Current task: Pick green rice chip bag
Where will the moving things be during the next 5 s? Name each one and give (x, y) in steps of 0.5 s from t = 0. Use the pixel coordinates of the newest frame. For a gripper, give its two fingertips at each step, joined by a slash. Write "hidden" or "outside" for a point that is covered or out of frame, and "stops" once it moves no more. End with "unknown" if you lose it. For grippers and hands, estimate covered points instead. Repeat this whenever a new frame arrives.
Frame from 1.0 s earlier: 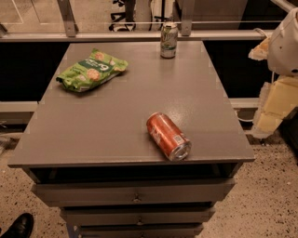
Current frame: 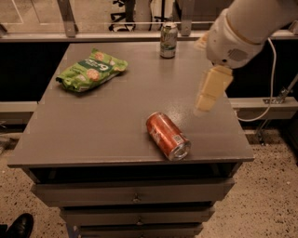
green rice chip bag: (92, 70) (92, 70) (92, 70) (92, 70) (92, 70) (92, 70) (92, 70) (91, 70) (89, 68) (92, 64) (86, 47)
robot gripper: (198, 113)/(196, 46) (156, 104)/(155, 40) (141, 101)/(141, 38) (131, 101)/(131, 39) (107, 103)/(107, 44) (90, 101)/(96, 47) (74, 99)/(85, 51) (73, 92)/(83, 59) (78, 86)/(84, 65) (80, 70)/(84, 55) (78, 53)/(82, 35)

